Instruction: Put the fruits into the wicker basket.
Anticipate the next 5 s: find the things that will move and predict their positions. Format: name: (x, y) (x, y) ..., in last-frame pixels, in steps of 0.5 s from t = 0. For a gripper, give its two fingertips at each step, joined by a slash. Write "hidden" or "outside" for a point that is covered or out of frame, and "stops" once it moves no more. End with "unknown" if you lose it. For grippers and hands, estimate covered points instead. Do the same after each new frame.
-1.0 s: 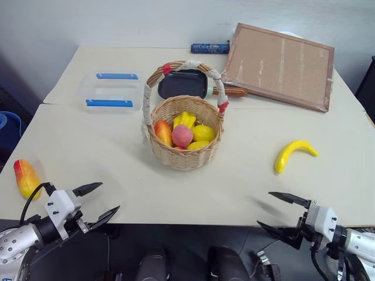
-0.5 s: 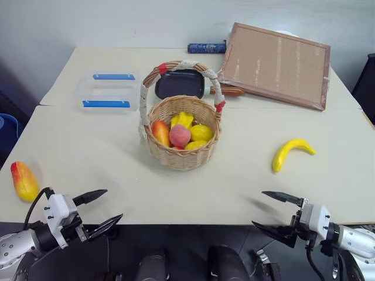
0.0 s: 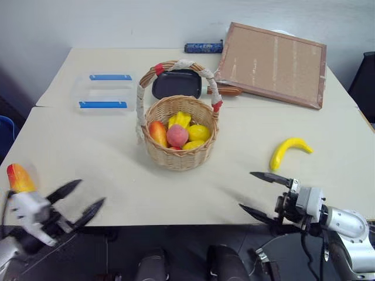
red and yellow mango: (22, 184) (27, 178) (13, 188) (21, 157) (103, 147) (186, 137) (187, 137) (187, 137) (185, 137) stops
yellow banana: (288, 150) (292, 154) (283, 149) (282, 149) (285, 150) (287, 150) (282, 146) (276, 141) (265, 136) (268, 134) (201, 114)
left gripper: (82, 180)/(106, 198) outside (28, 184)/(12, 202) (36, 156)/(21, 156) (103, 136)/(103, 148) (170, 117)/(185, 139) (163, 129)/(173, 160) (156, 144)/(164, 177) (151, 157)/(156, 192) (144, 157)/(152, 191) (132, 159)/(143, 188)
right gripper: (249, 173)/(238, 204) (227, 155)/(217, 199) (220, 160)/(213, 203) (229, 159)/(218, 199) (253, 156)/(234, 190) (278, 153)/(251, 180) (291, 153)/(266, 171) (283, 152)/(266, 163) (278, 150)/(266, 156) (287, 145)/(277, 151) (227, 128)/(214, 136)

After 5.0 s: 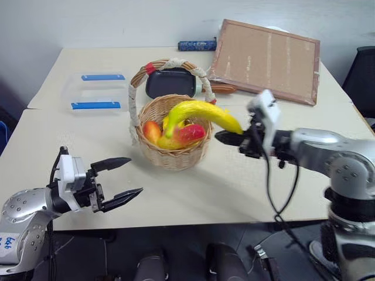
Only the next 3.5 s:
red and yellow mango: (182, 137) (182, 138) (182, 139) (183, 139) (188, 140) (230, 140) (297, 127) (304, 129)
yellow banana: (201, 114) (174, 97) (173, 105) (173, 114) (177, 120) (225, 122) (312, 110) (324, 112)
wicker basket: (174, 125) (172, 125) (170, 125) (169, 125) (174, 127) (225, 125) (305, 116) (311, 118)
left gripper: (132, 159)/(143, 188) (129, 160)/(143, 189) (127, 150)/(142, 179) (124, 139)/(141, 168) (125, 134)/(142, 162) (136, 134)/(151, 163) (148, 132)/(159, 160) (145, 143)/(155, 169)
right gripper: (227, 128)/(214, 136) (200, 114)/(192, 122) (195, 107)/(189, 120) (191, 101)/(187, 118) (191, 101)/(189, 114) (247, 108)/(244, 112) (332, 111)/(322, 113) (345, 119)/(322, 125)

